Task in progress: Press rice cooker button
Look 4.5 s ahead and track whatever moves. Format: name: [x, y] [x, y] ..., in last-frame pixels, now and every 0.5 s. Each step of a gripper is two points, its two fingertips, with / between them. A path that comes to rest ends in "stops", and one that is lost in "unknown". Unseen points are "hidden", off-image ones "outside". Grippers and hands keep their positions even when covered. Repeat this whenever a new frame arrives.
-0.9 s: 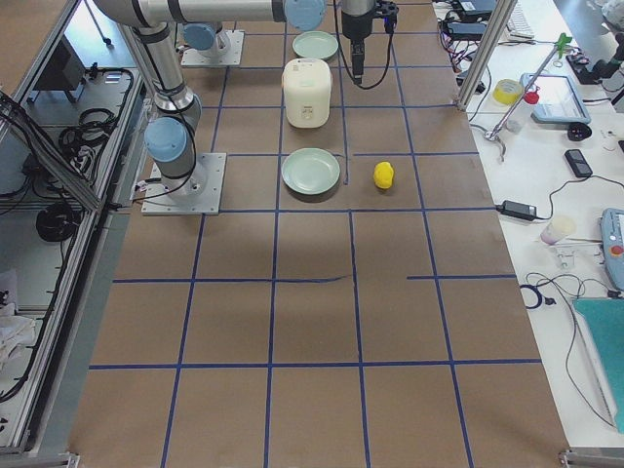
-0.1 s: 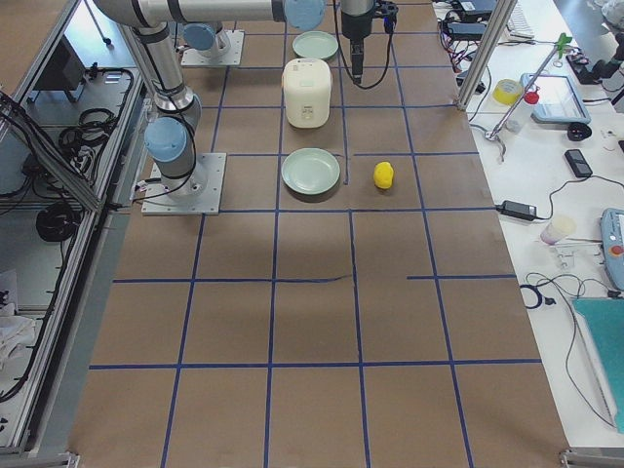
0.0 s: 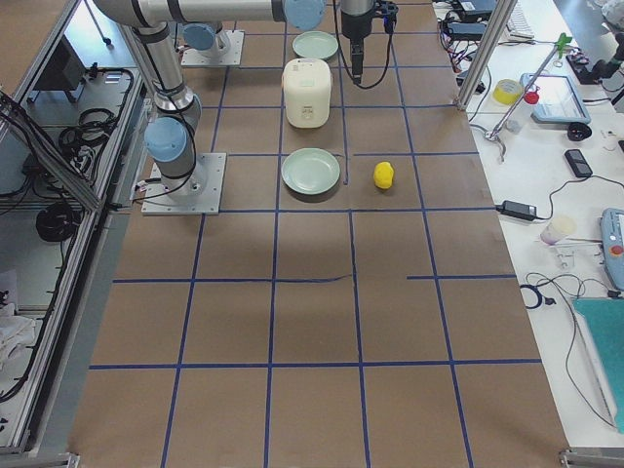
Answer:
cream rice cooker lid: [307, 76] [307, 76] [307, 76] [307, 76] [307, 76] [307, 75] [307, 63] [306, 51] [307, 47] [308, 43]
black robot gripper: [358, 83]/[358, 81] [352, 83]/[352, 81] [336, 81]/[336, 79] [318, 81]/[318, 79] [313, 86]/[313, 84] [315, 84]/[315, 82] [324, 82]/[324, 80] [336, 80]/[336, 78] [345, 80]/[345, 78] [354, 80]/[354, 78]

